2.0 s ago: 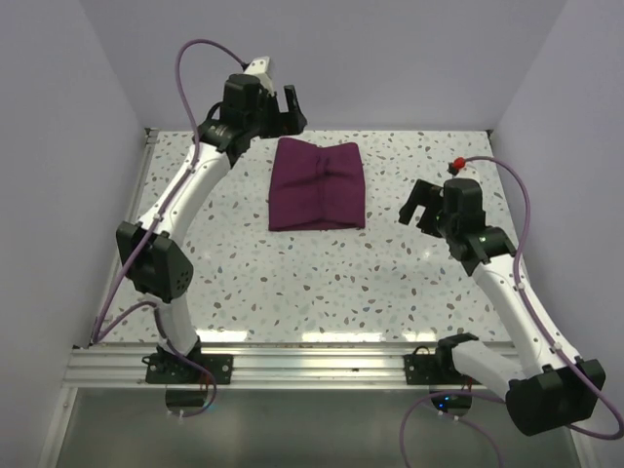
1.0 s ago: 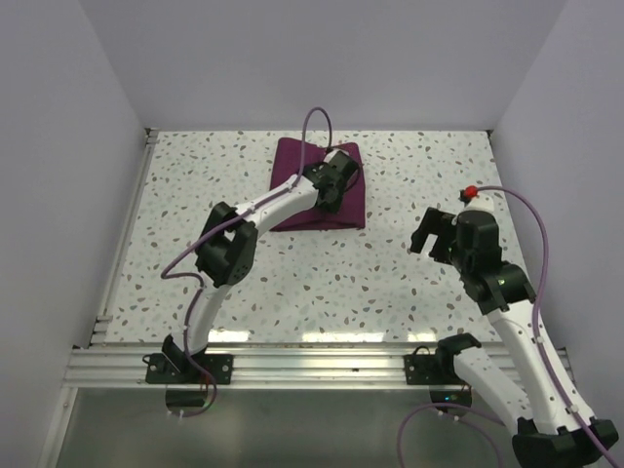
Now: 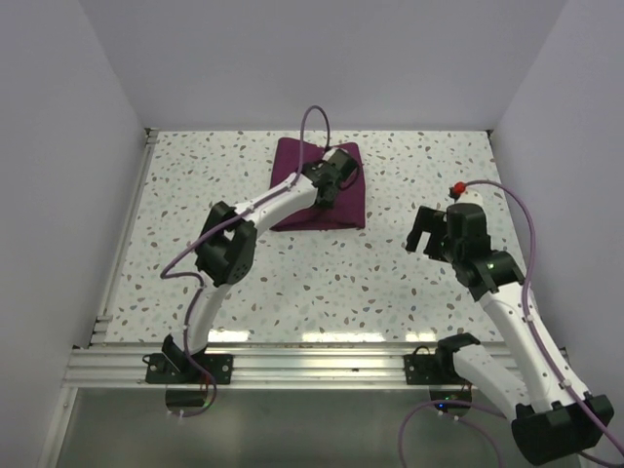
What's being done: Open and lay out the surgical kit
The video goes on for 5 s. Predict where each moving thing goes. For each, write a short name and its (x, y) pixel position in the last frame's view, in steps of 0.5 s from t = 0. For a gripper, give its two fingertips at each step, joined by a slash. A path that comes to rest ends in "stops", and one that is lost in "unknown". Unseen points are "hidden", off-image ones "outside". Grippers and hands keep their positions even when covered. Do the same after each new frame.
purple wrap cloth: (317, 186) (305, 187) (290, 187) (290, 187) (290, 187) (290, 187) (290, 187) (314, 190) stops
robot's left gripper: (314, 202)/(314, 202) (177, 208)/(205, 193) (198, 232)/(227, 219) (201, 234)/(229, 221) (202, 235)/(230, 223) (202, 235)/(231, 223) (203, 235)/(231, 223) (203, 233)/(231, 221) (208, 230)/(237, 219) (207, 236)/(236, 225) (209, 236)/(238, 226)
robot's right gripper: (409, 237)/(444, 245) (396, 230)/(430, 236) (359, 189)/(390, 192) (295, 204)/(322, 196) (309, 220)/(328, 213) (321, 218)/(321, 218) (340, 183)/(340, 183) (430, 230)/(430, 230) (402, 199)/(432, 209) (379, 171)/(407, 178) (370, 182)/(390, 184)

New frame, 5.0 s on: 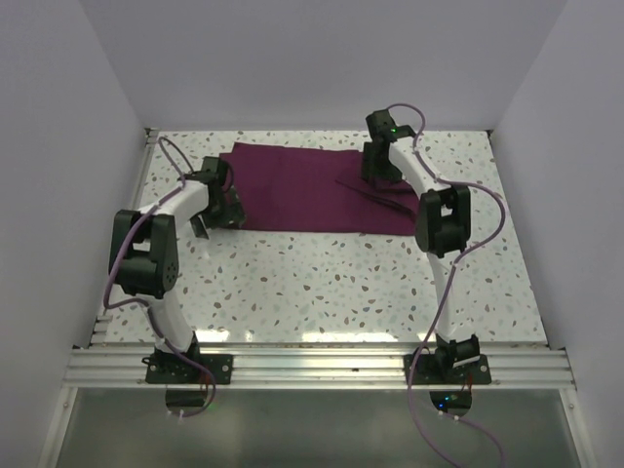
purple wrap cloth: (315, 190) (315, 190) (318, 190) (319, 190) (319, 190) (319, 190) (319, 190) (318, 189) (317, 208) (315, 243) (314, 246)
robot's left gripper: (209, 236)/(238, 226) (211, 231)/(239, 222) (212, 223)/(241, 214) (211, 224)/(240, 215) (209, 235)/(238, 227) (208, 241)/(237, 232) (207, 239)/(236, 231) (207, 228)/(236, 220) (201, 176)/(231, 165) (203, 168)/(232, 153) (198, 189)/(228, 175)
robot's right gripper: (370, 182)/(390, 184) (384, 186)/(387, 187) (402, 157)/(431, 162) (366, 155)/(394, 160) (327, 165)/(352, 167) (336, 181)/(354, 180) (349, 181)/(350, 181) (359, 165)/(359, 164) (358, 205)/(359, 205) (403, 293)/(441, 291) (387, 262)/(425, 258)

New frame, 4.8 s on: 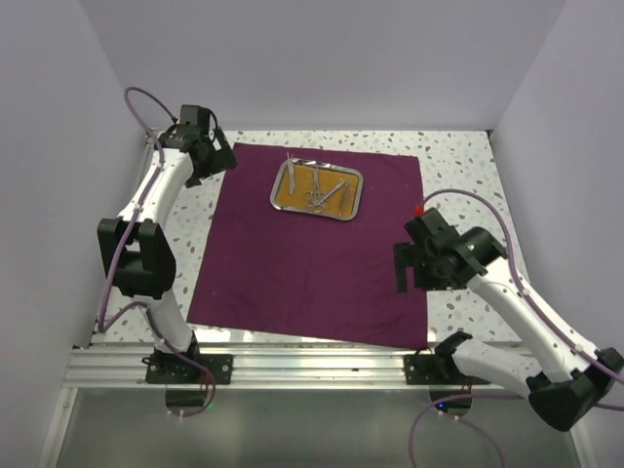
steel scalpel handle: (292, 175) (292, 175) (292, 175) (292, 175) (292, 175) (291, 174) (291, 174) (291, 174) hidden hidden (296, 187)
robot's left gripper: (202, 182)/(231, 168) (210, 186)/(239, 175) (276, 166)/(298, 164) (283, 180)/(302, 179) (287, 180)/(300, 180) (292, 180)/(293, 180) (290, 179)/(291, 179) (289, 172)/(290, 172) (288, 179)/(289, 179) stops
robot's right gripper: (402, 288)/(441, 286) (376, 217)/(411, 219) (377, 222)/(412, 224) (383, 228)/(418, 229) (383, 228)/(418, 227) (383, 230)/(417, 228) (382, 230)/(417, 229) (382, 235)/(416, 233) (383, 241)/(418, 240) (384, 247)/(418, 247) (385, 248)/(419, 248)

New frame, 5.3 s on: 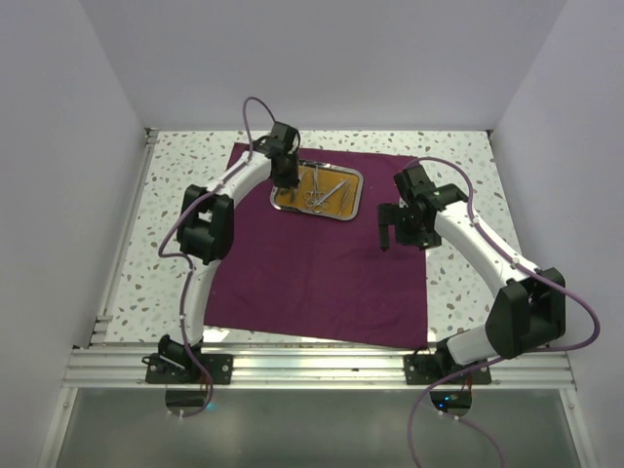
robot's left gripper: (291, 187)/(297, 187) (298, 193)/(303, 193) (295, 186)/(302, 187) (291, 178)/(298, 179) (289, 191)/(295, 191) (289, 190)/(294, 191) (288, 186)/(293, 187) (289, 185)/(290, 185) (282, 184)/(284, 184) (281, 176)/(283, 176) (258, 219)/(260, 219)

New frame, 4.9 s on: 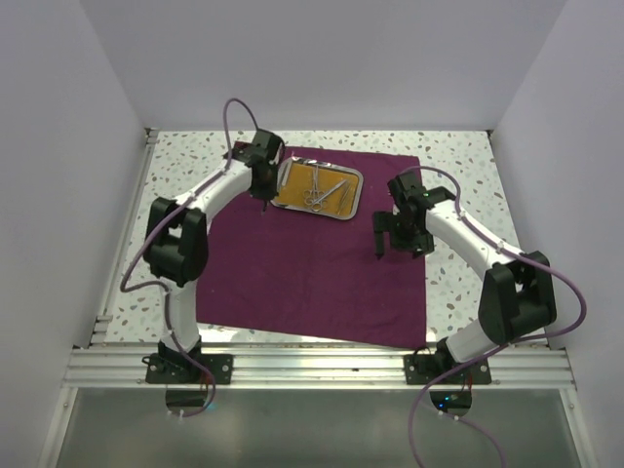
robot's left gripper: (267, 198)/(268, 198) (235, 259)/(266, 258) (239, 239)/(272, 238) (273, 177)/(303, 178) (283, 161)/(310, 161) (287, 171)/(312, 170) (286, 170)/(303, 169) (284, 169)/(289, 169) (284, 170)/(286, 169) (279, 174)/(281, 174) (253, 226)/(255, 226)
robot's right gripper: (379, 257)/(412, 256) (374, 260)/(406, 260) (372, 262)/(403, 262) (374, 262)/(406, 264) (376, 263)/(408, 266) (375, 256)/(407, 258) (375, 253)/(407, 256) (375, 256)/(407, 259) (376, 263)/(408, 266) (373, 256)/(405, 259) (353, 227)/(383, 231)

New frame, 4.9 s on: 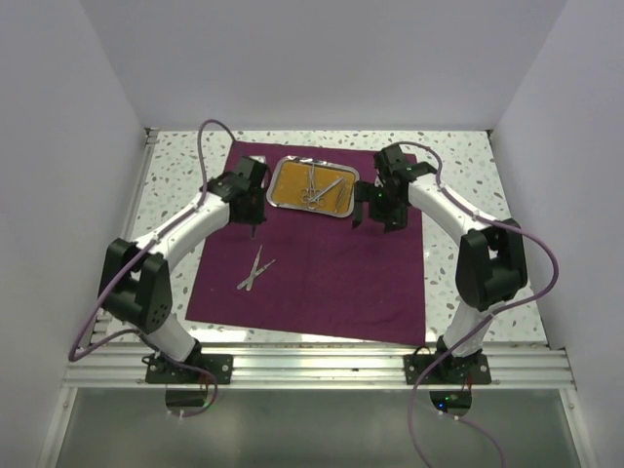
steel surgical scissors: (311, 188) (311, 188) (311, 188) (311, 188) (311, 188) (315, 191) (316, 189) (305, 189) (290, 269) (302, 281) (303, 282)
robot's left gripper: (254, 220)/(256, 220) (234, 269)/(264, 267) (260, 186)/(291, 185) (299, 178)/(321, 180) (319, 186)/(339, 192) (327, 190)/(327, 190) (323, 186)/(323, 186) (313, 181)/(313, 181) (292, 271)/(292, 271) (291, 264)/(323, 264) (275, 174)/(303, 174)
robot's right gripper: (354, 227)/(384, 231) (353, 239)/(382, 243) (361, 248)/(391, 251) (376, 262)/(408, 266) (383, 270)/(417, 275) (385, 273)/(418, 277) (383, 273)/(417, 276) (380, 270)/(412, 272) (360, 248)/(390, 250) (364, 261)/(394, 264) (370, 256)/(401, 259)

